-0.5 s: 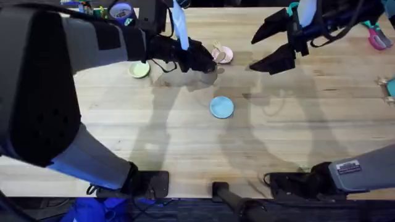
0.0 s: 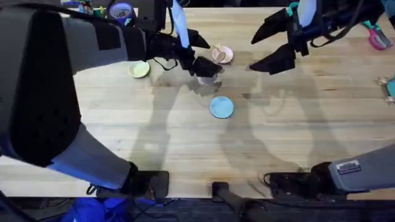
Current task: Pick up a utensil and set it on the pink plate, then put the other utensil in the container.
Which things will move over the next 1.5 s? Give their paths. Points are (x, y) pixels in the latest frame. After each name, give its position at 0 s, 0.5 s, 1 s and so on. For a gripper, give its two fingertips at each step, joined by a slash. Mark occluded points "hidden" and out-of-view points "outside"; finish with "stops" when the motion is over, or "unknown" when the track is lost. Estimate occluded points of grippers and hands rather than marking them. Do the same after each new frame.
left gripper: (223, 68)/(211, 47) (217, 57)/(201, 40) (200, 50)/(202, 42) (191, 57)/(193, 47)
right gripper: (249, 67)/(251, 43) (249, 67)/(251, 43) (252, 68)/(256, 47) (254, 67)/(262, 49)

